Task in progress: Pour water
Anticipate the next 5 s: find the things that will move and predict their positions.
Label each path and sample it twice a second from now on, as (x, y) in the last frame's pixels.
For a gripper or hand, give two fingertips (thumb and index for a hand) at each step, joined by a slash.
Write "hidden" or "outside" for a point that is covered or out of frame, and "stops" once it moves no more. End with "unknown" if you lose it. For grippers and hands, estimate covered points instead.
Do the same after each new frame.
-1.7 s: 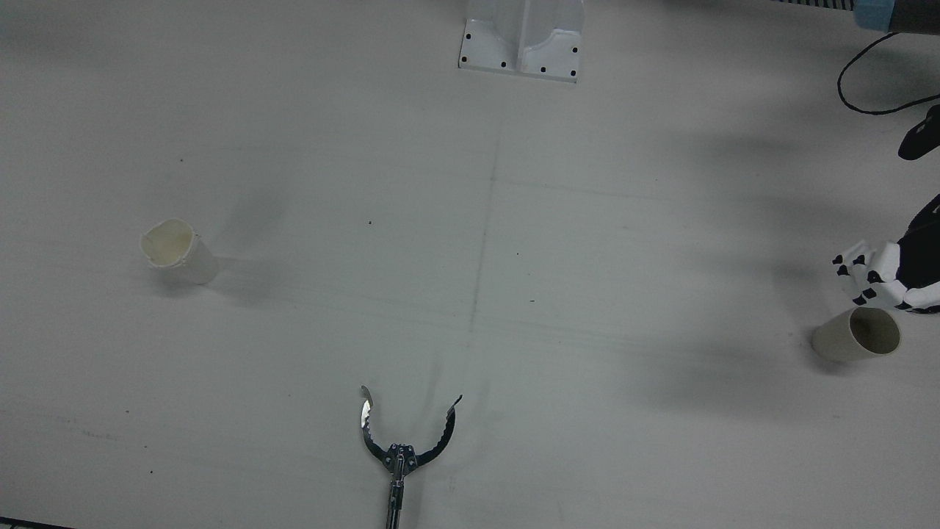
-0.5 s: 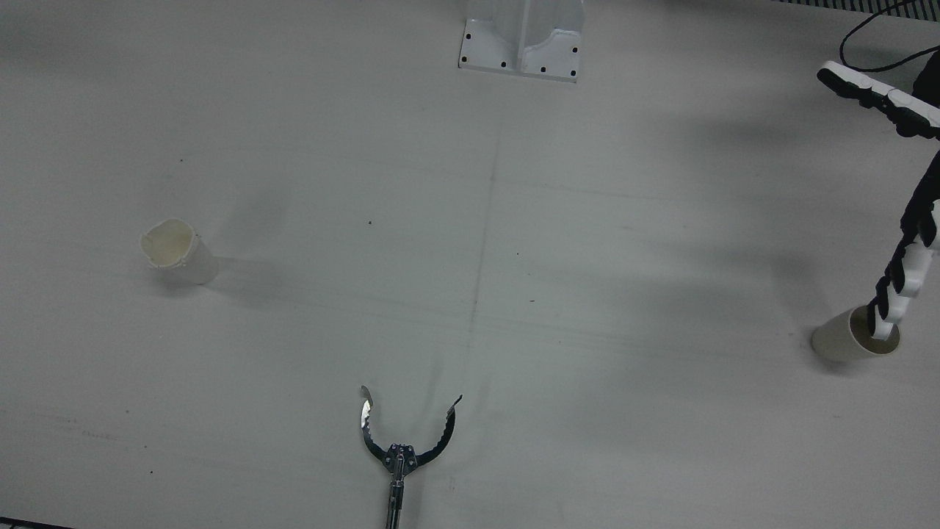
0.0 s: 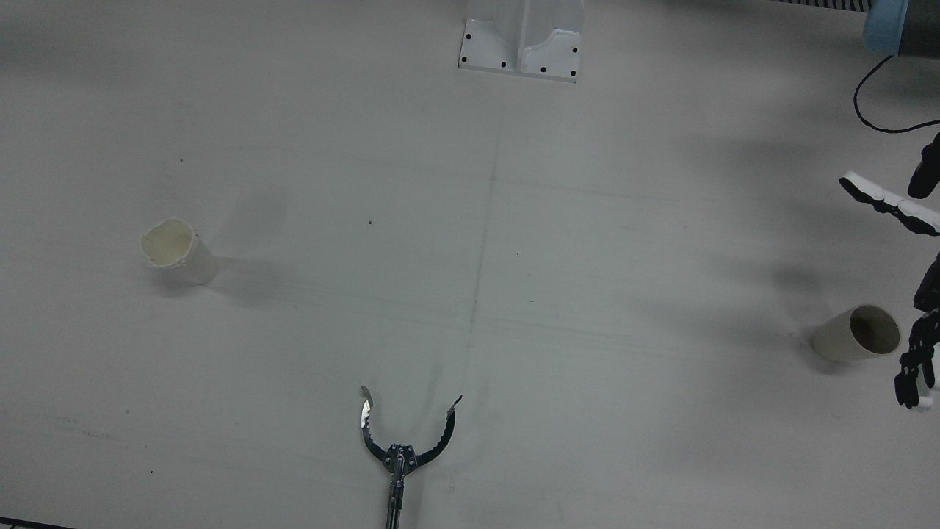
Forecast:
right robot hand: (840, 179)/(924, 407) (861, 218)/(930, 409) (881, 256)/(935, 412) (890, 276)/(935, 414) (882, 271)/(929, 415) (874, 266)/(922, 417) (869, 268)/(917, 420) (867, 273)/(912, 425) (864, 278)/(908, 430) (851, 281)/(890, 429) (837, 283)/(870, 427)

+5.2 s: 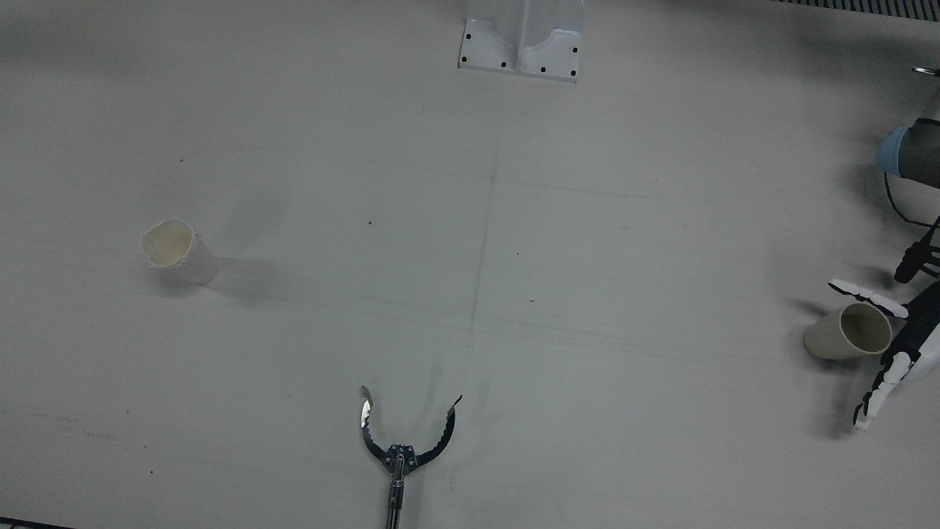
beige cup: (848, 332) (849, 334) (857, 339) (865, 341) (876, 336) (888, 330) (900, 321) (900, 315) (900, 309) stops
right robot hand: (830, 284)/(861, 426) (826, 306)/(837, 392) (838, 306)/(835, 363) (847, 305)/(839, 345) (853, 304)/(850, 342) (861, 301)/(862, 337) (871, 296)/(870, 330) (870, 290)/(865, 326) (869, 284)/(861, 321) stops

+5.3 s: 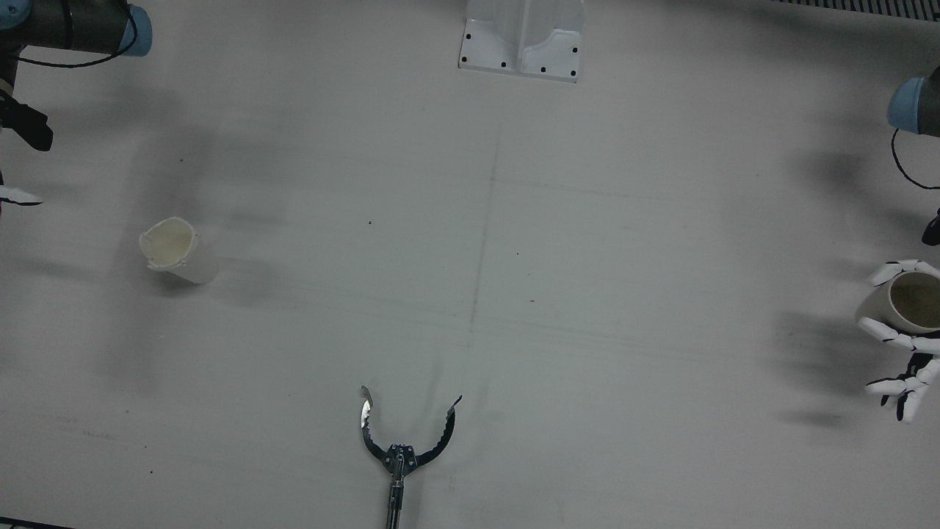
beige cup: (902, 306) (904, 305) (906, 304) (909, 302) (915, 300) (922, 297) (930, 292) (937, 286) stops
metal claw gripper: (363, 386)/(461, 395) (364, 396)/(466, 408) (365, 406)/(472, 421) (366, 414)/(476, 430) (369, 410)/(476, 427) stops
left robot hand: (41, 201)/(0, 312) (81, 202)/(24, 313) (120, 202)/(48, 314) (151, 202)/(69, 314) (153, 200)/(74, 313) (154, 198)/(79, 311) (162, 199)/(94, 309) (181, 205)/(116, 307) (199, 213)/(131, 306) (202, 212)/(132, 306) (207, 212)/(134, 305)
right robot hand: (871, 281)/(861, 320) (874, 280)/(863, 319) (876, 279)/(865, 318) (880, 277)/(868, 317) (887, 275)/(875, 315) (893, 272)/(883, 314) (903, 267)/(893, 310) (911, 261)/(902, 304) (914, 258)/(907, 301) (920, 254)/(914, 295) (922, 253)/(916, 294)

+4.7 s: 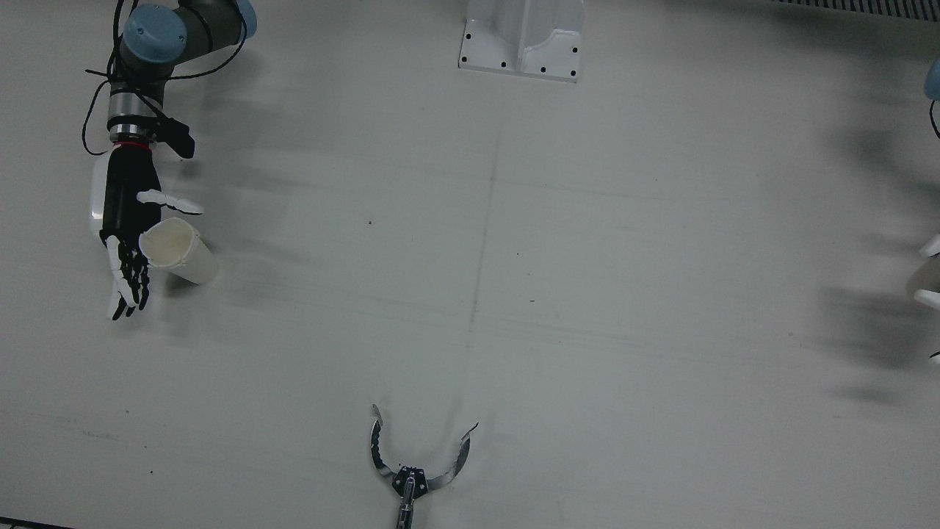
beige cup: (938, 279) (938, 279) (938, 279) (938, 279) (938, 279) (938, 280) (938, 280) (938, 278) (840, 257) (716, 230) (649, 216)
white paper cup: (179, 253) (179, 253) (179, 253) (179, 252) (178, 251) (180, 252) (181, 250) (178, 245) (159, 233) (136, 219) (123, 212)
left robot hand: (203, 212)/(132, 306) (209, 212)/(135, 305) (215, 213)/(138, 304) (217, 218)/(144, 307) (219, 224)/(151, 310) (217, 218)/(179, 293) (217, 212)/(196, 269) (221, 208)/(192, 241) (203, 196)/(171, 224) (180, 181)/(147, 210) (167, 173)/(134, 203)
right robot hand: (922, 253)/(916, 294) (922, 253)/(916, 294) (922, 253)/(916, 294) (923, 253)/(917, 295) (924, 253)/(918, 295) (925, 254)/(919, 296) (928, 253)/(922, 296) (936, 249)/(928, 293) (841, 224)/(817, 266) (720, 194)/(675, 234) (655, 178)/(599, 216)

